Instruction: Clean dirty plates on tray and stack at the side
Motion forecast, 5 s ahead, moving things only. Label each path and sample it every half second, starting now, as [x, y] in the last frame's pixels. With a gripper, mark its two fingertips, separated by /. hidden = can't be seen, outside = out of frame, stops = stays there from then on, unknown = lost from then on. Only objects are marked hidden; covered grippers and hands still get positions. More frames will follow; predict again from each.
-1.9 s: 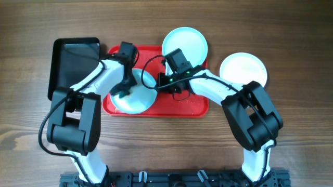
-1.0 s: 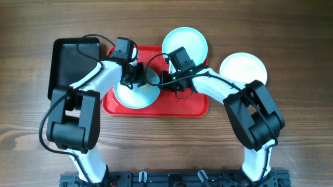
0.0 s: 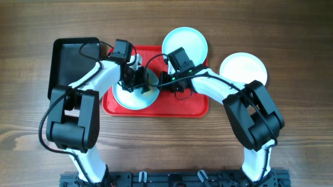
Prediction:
light blue plate: [136, 88] [137, 88] [137, 88] [143, 87] [145, 78] [147, 66] [149, 53] [151, 46] [153, 41] [141, 70] [177, 55]
green and yellow sponge: [146, 89] [120, 79] [95, 68] [90, 70] stops
robot's left gripper: [147, 84]/[147, 84] [118, 71]/[118, 71] [90, 62]/[90, 62] [85, 65]/[85, 65] stops
robot's right gripper: [159, 87]/[159, 87] [159, 87]/[159, 87] [158, 86]/[161, 87] [164, 86]/[164, 86] [167, 69]/[168, 69] [174, 62]/[174, 62] [168, 49]/[168, 49] [167, 34]/[167, 34] [166, 34]/[166, 34] [159, 63]/[159, 63] [199, 51]/[200, 51]

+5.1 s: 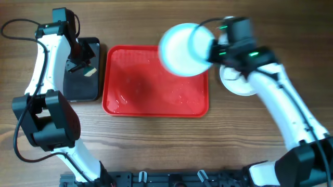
light blue plate: [187, 50] [215, 62] [243, 73] stops
mint green plate: hidden hidden [185, 49] [185, 49] [185, 49] [182, 49] [169, 62] [155, 74] [144, 84] [143, 80] [146, 77]
green and yellow sponge: [90, 71] [90, 71] [90, 71] [90, 71] [90, 71] [90, 71] [90, 71] [90, 71] [90, 71] [90, 71] [105, 74]
robot's left gripper: [85, 66]/[86, 66] [86, 66]/[86, 66] [86, 66]/[86, 66] [86, 66]/[86, 66] [86, 66]/[86, 66] [86, 66]/[86, 66] [86, 66]/[86, 66] [86, 66]/[86, 66] [86, 66]/[86, 66] [86, 66]/[86, 66] [101, 68]/[101, 68]
robot's right gripper: [218, 50]/[218, 50] [272, 71]/[272, 71] [260, 74]/[269, 82] [215, 51]/[222, 55] [201, 61]/[204, 63] [197, 65]/[198, 65] [176, 84]/[176, 84] [162, 75]/[175, 77] [166, 77]/[168, 77] [162, 79]/[168, 81] [169, 77]/[169, 77]

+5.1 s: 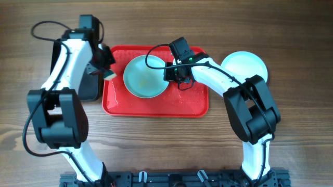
mint green plate: [147, 76] [146, 79] [145, 81] [146, 82] [144, 82] [141, 86] [139, 84] [138, 83] [135, 90] [135, 86] [134, 85]
green and yellow sponge: [109, 75] [121, 80] [134, 86] [148, 85] [138, 77] [133, 90] [143, 89] [135, 82] [127, 94] [139, 91] [127, 85]
robot's left gripper: [108, 69]/[108, 69] [132, 71]/[132, 71] [134, 79]/[134, 79] [156, 77]/[157, 77] [133, 72]/[133, 72] [135, 87]/[135, 87] [151, 85]/[151, 85] [127, 76]/[127, 76] [128, 93]/[128, 93] [146, 87]/[146, 87] [123, 79]/[123, 79]
robot's right gripper: [169, 77]/[169, 77] [167, 79]/[167, 79] [167, 79]/[167, 79] [167, 79]/[167, 79] [165, 79]/[165, 79] [163, 81]/[163, 81] [161, 82]/[161, 82] [160, 82]/[160, 82] [157, 85]/[158, 85] stops

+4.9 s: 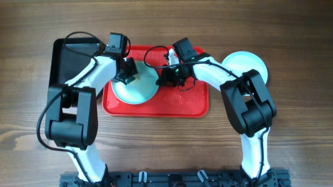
mint green plate: [135, 83] [131, 91] [133, 90] [135, 86] [135, 82] [138, 79] [142, 75] [146, 71] [155, 63] [156, 60] [158, 59]
green and yellow sponge: [131, 79] [117, 100] [129, 98] [146, 88] [133, 78] [100, 71] [93, 72] [86, 74] [85, 77] stops
robot's left gripper: [128, 75]/[128, 75] [113, 97]/[113, 97] [129, 92]/[129, 92] [150, 82]/[150, 82] [124, 73]/[125, 73] [93, 68]/[93, 68] [79, 71]/[79, 71] [79, 70]/[79, 70] [82, 73]/[82, 73] stops
robot's right gripper: [158, 84]/[158, 84] [155, 86]/[155, 86] [157, 84]/[157, 84] [158, 83]/[158, 83] [158, 83]/[158, 83] [157, 82]/[160, 83] [158, 83]/[158, 83] [169, 73]/[170, 73] [171, 57]/[171, 57] [167, 56]/[167, 56] [169, 55]/[169, 54]

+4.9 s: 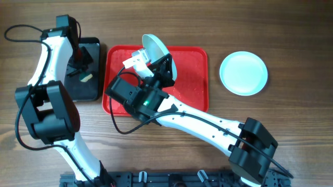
mint green plate: [159, 58] [151, 65] [157, 70] [207, 46] [239, 58] [239, 60] [241, 70] [243, 73] stops
green and yellow sponge: [86, 77] [86, 77] [84, 76] [78, 72] [72, 75] [74, 76] [73, 72] stops
robot's left gripper: [82, 73]/[82, 73] [82, 73]/[82, 73] [82, 72]/[82, 72] [74, 68]/[74, 68] [69, 72]/[73, 71] [60, 75]/[84, 69] [61, 49]/[88, 45] [67, 50]/[94, 46] [57, 53]/[87, 48] [44, 70]/[79, 64] [43, 71]/[79, 65]
robot's right gripper: [169, 55]/[169, 54] [167, 55]/[167, 55] [168, 64]/[168, 64] [238, 48]/[238, 48] [261, 67]/[261, 67] [262, 66]/[262, 66] [267, 78]/[267, 78] [260, 77]/[272, 85] [255, 52]/[274, 65] [257, 45]/[272, 61] [257, 45]/[272, 61]

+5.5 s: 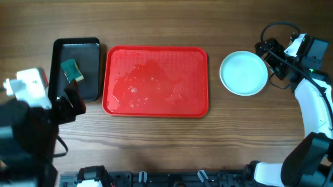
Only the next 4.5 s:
robot's left gripper: [33, 82]/[72, 73] [58, 88]/[91, 82] [70, 97]/[100, 92] [75, 101]/[103, 96] stops
robot's right gripper: [257, 45]/[272, 61] [257, 45]/[272, 61] [257, 45]/[272, 61] [257, 45]/[272, 61] [257, 45]/[272, 61] [260, 46]/[276, 62] [248, 59]/[279, 59] [231, 92]/[260, 86] [226, 99]/[254, 92] [225, 99]/[253, 92]

